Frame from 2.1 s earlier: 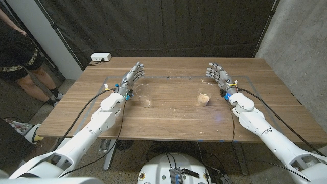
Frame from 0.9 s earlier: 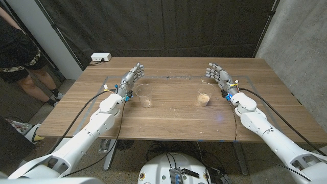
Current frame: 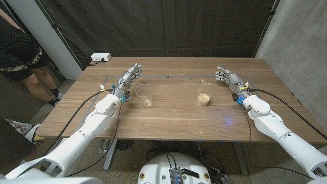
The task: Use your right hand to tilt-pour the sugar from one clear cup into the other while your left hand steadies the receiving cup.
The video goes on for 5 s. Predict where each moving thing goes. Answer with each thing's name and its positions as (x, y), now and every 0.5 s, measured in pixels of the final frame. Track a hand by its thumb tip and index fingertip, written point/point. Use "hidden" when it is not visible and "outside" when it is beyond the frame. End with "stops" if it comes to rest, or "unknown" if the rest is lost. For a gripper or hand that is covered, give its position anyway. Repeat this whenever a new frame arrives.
right robot hand: (222, 66)/(217, 67) (229, 70)/(224, 71) (236, 74)/(230, 75) (241, 78)/(235, 78) (241, 81)/(236, 81) (237, 86)/(234, 83) (233, 92)/(233, 84) (230, 99)/(232, 86) (227, 100)/(229, 87) (224, 102)/(227, 87) (220, 102)/(224, 87)

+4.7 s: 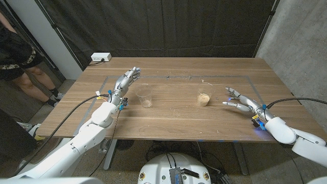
left robot hand: (135, 67)/(139, 68) (134, 67)/(139, 68) (133, 67)/(138, 68) (132, 67)/(137, 68) (131, 67)/(137, 69) (130, 67)/(136, 69) stops
right robot hand: (223, 103)/(226, 87) (219, 102)/(222, 87) (214, 102)/(218, 87) (211, 102)/(214, 87) (208, 102)/(211, 87) (205, 100)/(208, 86) (201, 99)/(206, 85) (198, 97)/(203, 84) (196, 96)/(201, 84) stops
bystander's hand: outside outside (68, 51)/(68, 56) (70, 54)/(69, 60) (68, 61)/(66, 65) (66, 62)/(64, 66) (65, 62)/(63, 66) (64, 62)/(62, 66) stops

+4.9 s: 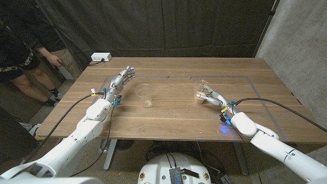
clear cup with sugar: (201, 93) (202, 92) (203, 91) (205, 89) (206, 87) (207, 85) (208, 82) (210, 78) (212, 74) (215, 72) (216, 71)
right robot hand: (196, 95)/(200, 85) (198, 93)/(202, 83) (199, 92)/(203, 81) (200, 89)/(204, 80) (202, 87)/(206, 78) (203, 85)/(207, 76) (205, 82)/(208, 73) (206, 78)/(209, 69) (208, 75)/(212, 65) (211, 73)/(214, 63) (212, 71)/(216, 62)

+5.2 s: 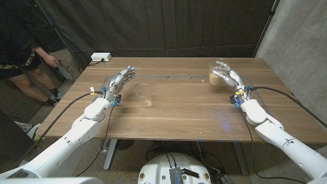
left robot hand: (129, 66)/(134, 68) (129, 69)/(133, 72) (126, 73)/(131, 74) (123, 75)/(129, 76) (124, 74)/(129, 75) (123, 76)/(127, 77) (122, 79)/(127, 79) (125, 84)/(130, 84) (127, 90)/(131, 86) (126, 94)/(129, 87) (124, 95)/(126, 86)
right robot hand: (213, 71)/(216, 62) (213, 73)/(217, 63) (212, 73)/(216, 63) (212, 72)/(215, 63) (210, 71)/(214, 62) (208, 70)/(212, 60) (206, 68)/(209, 59) stops

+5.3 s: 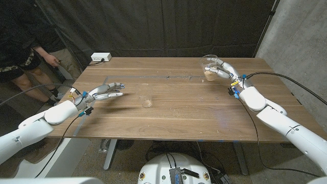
clear cup with sugar: (210, 67) (210, 67) (211, 68) (211, 68) (212, 68) (212, 69) (213, 69) (214, 69) (216, 69) stops
left robot hand: (123, 94)/(124, 85) (126, 96)/(126, 85) (128, 98)/(130, 86) (129, 99)/(130, 87) (131, 99)/(131, 87) (134, 99)/(135, 87) (138, 99)/(139, 87) (142, 99)/(144, 87) (145, 99)/(147, 87) (148, 99)/(149, 87) (151, 99)/(150, 87)
right robot hand: (205, 68)/(207, 59) (205, 68)/(207, 59) (205, 69)/(207, 60) (206, 69)/(208, 60) (206, 69)/(208, 60) (207, 69)/(208, 60) (208, 69)/(210, 60) (210, 69)/(211, 60) stops

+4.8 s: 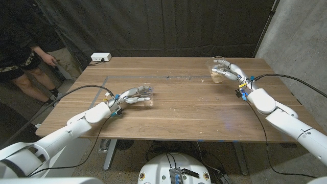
clear cup with sugar: (217, 70) (218, 70) (218, 70) (219, 70) (219, 70) (220, 70) (221, 69) (221, 69) (223, 67) (224, 65) (224, 65)
empty clear cup: (147, 95) (148, 95) (150, 95) (152, 93) (154, 92) (154, 89) (154, 85) (153, 81) (153, 78) (154, 75) (154, 73)
left robot hand: (150, 99)/(150, 87) (152, 99)/(151, 87) (152, 98)/(152, 87) (154, 95)/(154, 84) (156, 93)/(156, 82) (156, 90)/(157, 79) (156, 86)/(155, 76) (155, 81)/(154, 71) (155, 77)/(154, 68) (156, 74)/(155, 65) (157, 71)/(156, 63)
right robot hand: (212, 70)/(214, 61) (213, 70)/(214, 61) (213, 70)/(215, 61) (214, 70)/(216, 61) (215, 70)/(217, 61) (216, 69)/(218, 61) (216, 68)/(218, 61) (217, 68)/(219, 60) (219, 66)/(221, 58) (220, 64)/(223, 57) (221, 62)/(223, 56)

